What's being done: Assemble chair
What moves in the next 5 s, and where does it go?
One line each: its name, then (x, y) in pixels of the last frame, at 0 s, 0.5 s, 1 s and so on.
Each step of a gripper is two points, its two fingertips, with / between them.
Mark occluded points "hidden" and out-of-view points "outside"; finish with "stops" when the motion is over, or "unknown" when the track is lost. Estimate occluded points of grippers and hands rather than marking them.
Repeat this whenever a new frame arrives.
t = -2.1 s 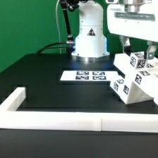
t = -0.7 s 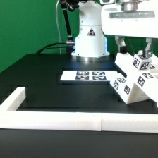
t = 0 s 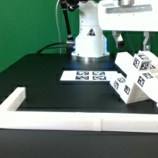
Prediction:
gripper: (123, 49)/(143, 51) (117, 44)/(137, 45) (114, 47)/(133, 48) (109, 52)/(128, 54) (108, 56)/(127, 59) (108, 58)/(127, 60) (111, 49)/(133, 50) (116, 43)/(138, 43) (110, 45)/(132, 45) (100, 52)/(122, 52) (100, 53)/(122, 53)

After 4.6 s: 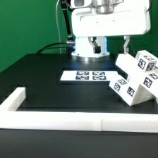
gripper: (99, 53)/(122, 53) (99, 54)/(122, 54) (98, 59)/(120, 59) (97, 61)/(119, 62) (109, 50)/(132, 50) (111, 49)/(135, 48) (128, 52)/(150, 51) (128, 53)/(151, 52) (130, 57)/(152, 57) (129, 61)/(151, 61) (128, 68)/(149, 69)

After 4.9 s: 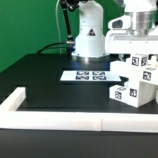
gripper: (128, 66)/(150, 67) (127, 69)/(149, 70) (131, 73)/(153, 74) (133, 77)/(155, 79) (135, 79)/(157, 82) (134, 81)/(156, 84) (133, 81)/(155, 84) (137, 82)/(150, 84) (137, 82)/(150, 84) (136, 80)/(150, 81) (138, 67)/(152, 67)

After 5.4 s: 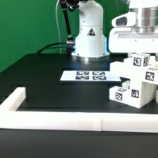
white tagged cube nut: hidden (144, 54) (145, 51) (147, 49) (150, 46) (151, 45) (152, 48) (152, 51) (151, 52) (151, 53) (151, 53)
gripper: (138, 67)/(152, 68) (137, 54)/(152, 53) (137, 53)/(152, 53) (140, 43)/(155, 42) (139, 42)/(155, 41) (144, 44)/outside (144, 46)/outside (144, 49)/outside (144, 50)/outside (144, 52)/outside (143, 52)/outside

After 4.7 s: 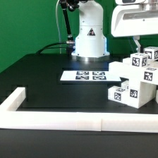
gripper: (144, 52)/outside (143, 52)/outside (143, 52)/outside (144, 52)/outside (145, 51)/outside (147, 51)/outside (143, 50)/outside (140, 51)/outside (140, 52)/outside (146, 52)/outside (148, 51)/outside

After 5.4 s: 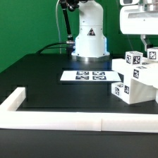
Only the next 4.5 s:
white chair assembly: (139, 77) (139, 77) (139, 77) (139, 77) (139, 77) (139, 77) (139, 77) (139, 77) (140, 76) (141, 75)
white tagged cube nut: (154, 54) (154, 54) (155, 54) (155, 54) (155, 54) (155, 54) (155, 54) (156, 55) (157, 55) (157, 55)
gripper: (152, 51)/outside (148, 51)/outside (146, 50)/outside (145, 50)/outside (149, 50)/outside (146, 50)/outside (147, 50)/outside (153, 50)/outside (156, 48)/outside (157, 48)/(157, 48)

